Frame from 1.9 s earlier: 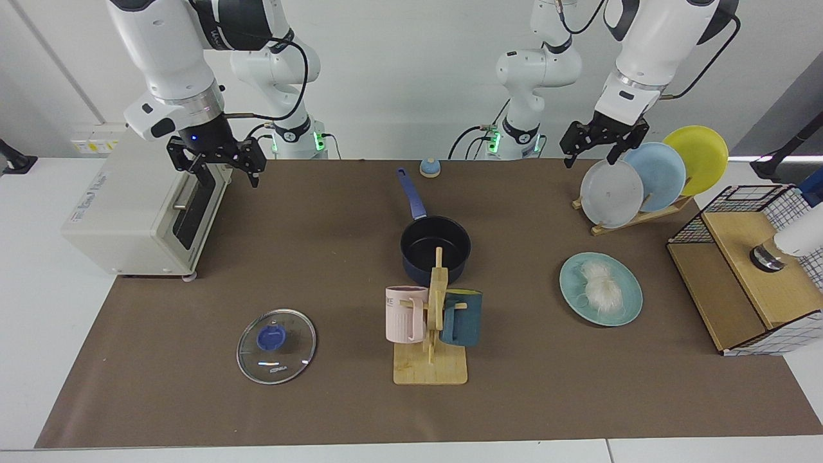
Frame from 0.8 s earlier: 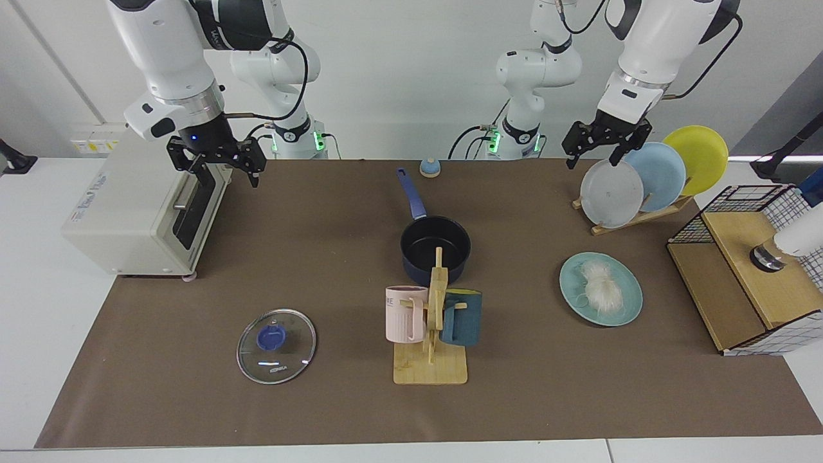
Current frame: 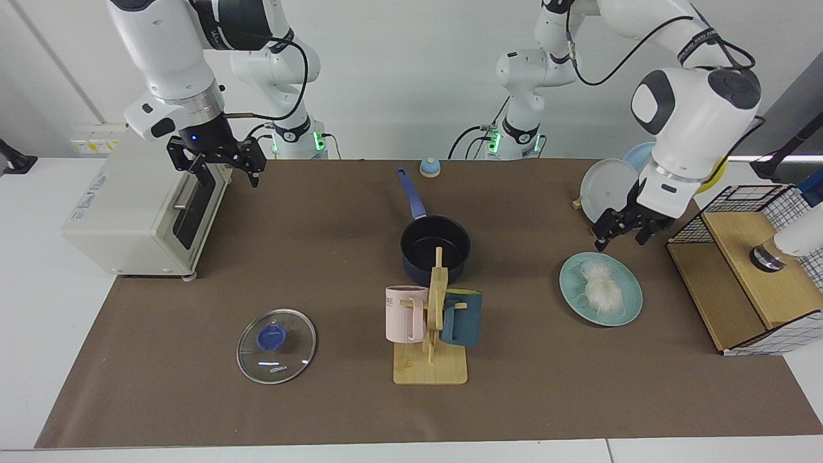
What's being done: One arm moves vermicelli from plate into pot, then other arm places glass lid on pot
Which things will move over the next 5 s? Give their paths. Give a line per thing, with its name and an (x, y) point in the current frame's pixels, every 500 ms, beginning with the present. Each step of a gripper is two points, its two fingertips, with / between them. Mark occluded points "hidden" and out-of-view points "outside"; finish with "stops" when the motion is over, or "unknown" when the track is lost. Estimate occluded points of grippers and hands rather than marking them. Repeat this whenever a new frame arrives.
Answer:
white vermicelli bundle: (602, 287) (602, 287) (602, 287) (602, 287) (599, 284) (562, 247) (488, 233) (443, 242) (433, 251) stops
robot's left gripper: (601, 251)/(638, 245) (599, 290)/(634, 284) (587, 295)/(621, 291) (585, 298)/(617, 294) (596, 295)/(610, 293) (564, 258)/(578, 255) (480, 237)/(494, 234) (435, 247)/(448, 244) (429, 253)/(450, 249) (482, 252)/(518, 243) (562, 212)/(603, 207)
robot's right gripper: (209, 184)/(255, 185) (209, 184)/(255, 185) (209, 184)/(255, 185) (209, 184)/(255, 185) (211, 184)/(257, 185) (205, 188)/(252, 189) (203, 250)/(250, 250) (223, 311)/(268, 309) (248, 339)/(290, 336) (252, 351)/(291, 346) (255, 350)/(288, 346)

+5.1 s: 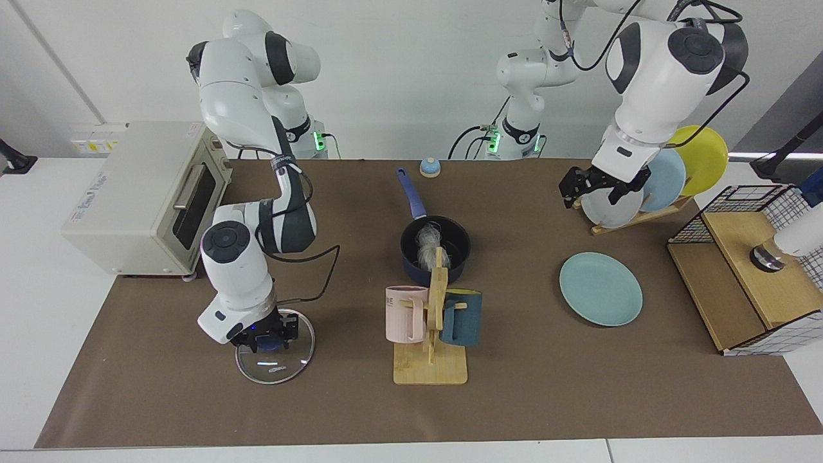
glass lid with blue knob: (275, 346) (276, 343) (307, 285) (341, 214) (393, 218) (424, 236) (435, 238) (435, 241) stops
robot's left gripper: (571, 203)/(612, 200) (590, 189)/(631, 189) stops
robot's right gripper: (258, 350)/(286, 346) (258, 346)/(286, 343) (288, 282)/(316, 284) (328, 205)/(354, 209) (378, 206)/(403, 209) (409, 234)/(434, 237) (427, 228)/(451, 231) (424, 238)/(448, 241) stops

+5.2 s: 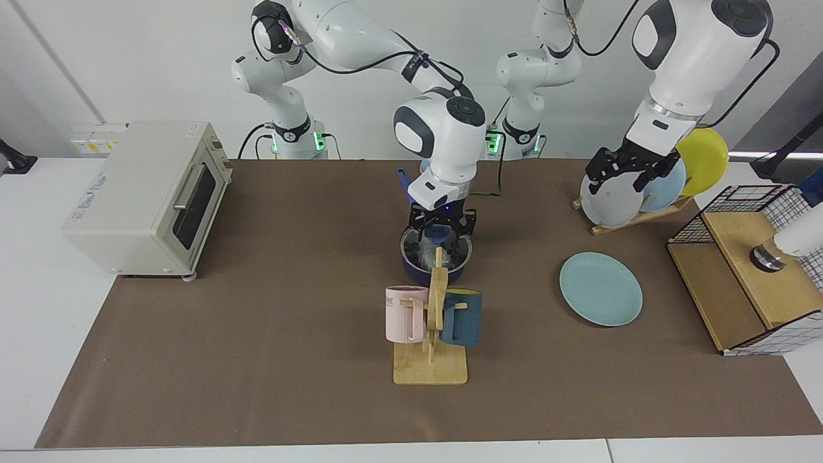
robot's right gripper: (422, 240)/(452, 243) (420, 238)/(456, 242) (414, 249)/(451, 252) (411, 270)/(450, 272) (413, 279)/(451, 280) (414, 282)/(452, 282) (412, 284)/(450, 284) (413, 284)/(450, 283) (408, 286)/(445, 284) (403, 282)/(440, 279) (401, 281)/(438, 278)

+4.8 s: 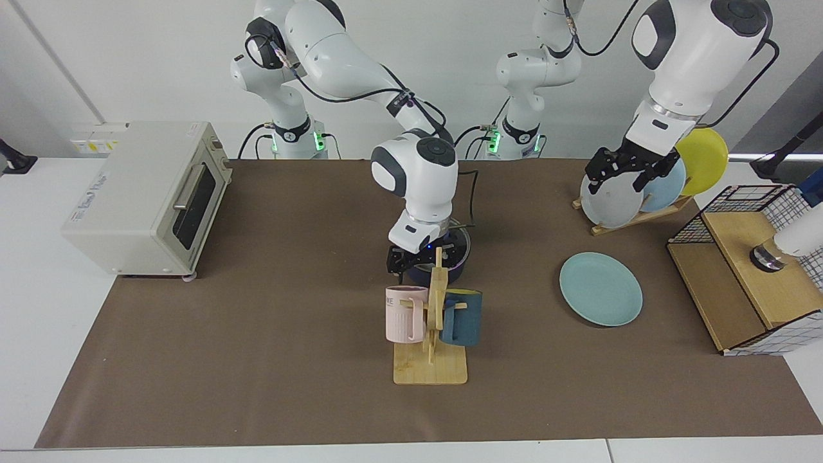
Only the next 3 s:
robot's right gripper: (402, 281)/(438, 278) (395, 281)/(433, 279) (342, 249)/(386, 252) (260, 222)/(307, 229) (218, 203)/(266, 208) (216, 178)/(263, 181) (227, 179)/(271, 180)

